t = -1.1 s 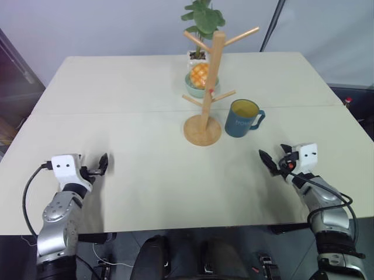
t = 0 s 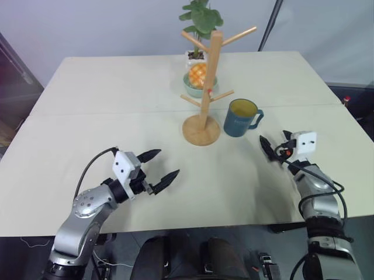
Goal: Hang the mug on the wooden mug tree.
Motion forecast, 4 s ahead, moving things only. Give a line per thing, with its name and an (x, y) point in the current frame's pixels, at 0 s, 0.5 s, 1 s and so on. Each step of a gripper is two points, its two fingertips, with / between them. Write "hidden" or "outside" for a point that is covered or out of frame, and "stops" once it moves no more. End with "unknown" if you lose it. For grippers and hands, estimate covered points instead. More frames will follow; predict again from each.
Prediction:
blue mug with yellow interior: (243, 118) (242, 121) (240, 125) (237, 128) (226, 126) (211, 115) (198, 111) (204, 109) (212, 113)
left gripper: (161, 150)/(179, 170) (164, 148)/(182, 169) (163, 148)/(181, 169) (161, 145)/(179, 166) (155, 132)/(174, 152) (149, 120)/(169, 139) (148, 118)/(168, 138) (151, 117)/(170, 139) (151, 117)/(170, 139)
right gripper: (260, 135)/(283, 130) (257, 127)/(273, 123) (255, 123)/(264, 119) (251, 117)/(254, 113) (237, 106)/(239, 100) (222, 96)/(224, 91) (209, 93)/(212, 88) (210, 93)/(214, 87) (210, 96)/(217, 87)

